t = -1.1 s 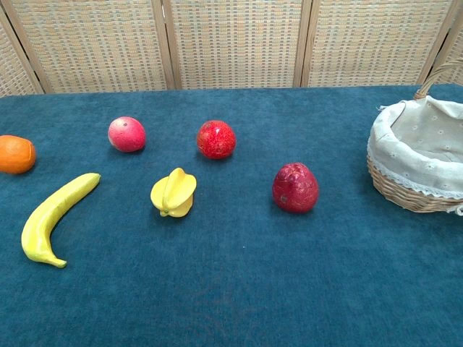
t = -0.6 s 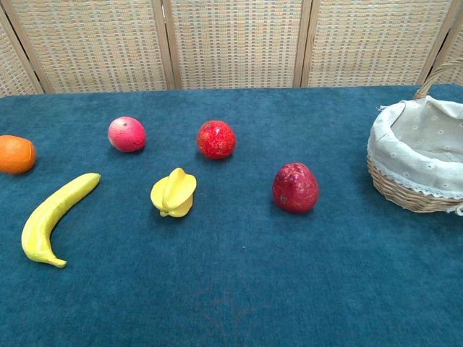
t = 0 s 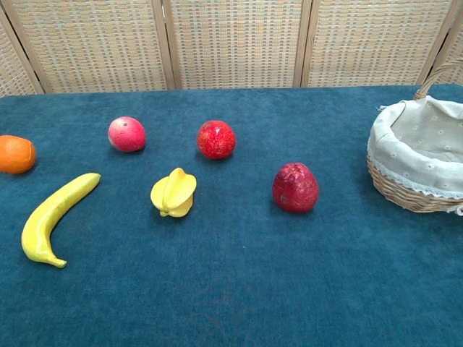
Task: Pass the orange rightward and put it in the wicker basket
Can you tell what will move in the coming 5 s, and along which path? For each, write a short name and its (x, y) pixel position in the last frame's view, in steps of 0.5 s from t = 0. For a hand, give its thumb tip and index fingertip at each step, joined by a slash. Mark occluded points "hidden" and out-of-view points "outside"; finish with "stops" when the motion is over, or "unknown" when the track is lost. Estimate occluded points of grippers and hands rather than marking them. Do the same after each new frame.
orange: (14, 154) (13, 152) (14, 138) (103, 123) (185, 167) (212, 206) (232, 202) (238, 198) (236, 197) stops
left robot hand: outside (7, 173)/(36, 118) (13, 154)/(28, 121) (99, 145)/(123, 103) (174, 192)/(212, 144) (182, 215)/(235, 144) (71, 136)/(102, 54) outside outside outside outside
right robot hand: outside outside outside outside outside outside outside outside outside (253, 202)/(189, 141) (249, 213)/(203, 170)

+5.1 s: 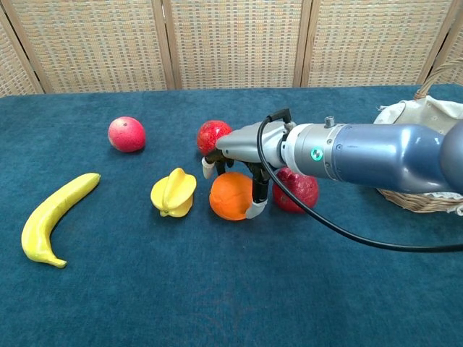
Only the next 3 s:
orange: (234, 196) (227, 140) (376, 81) (419, 120) (456, 158) (454, 167) (451, 171)
right robot hand: (247, 216)/(207, 177) (237, 160)/(207, 119) (389, 104)/(348, 64) (421, 103)/(367, 63) (445, 90)/(377, 51) outside outside

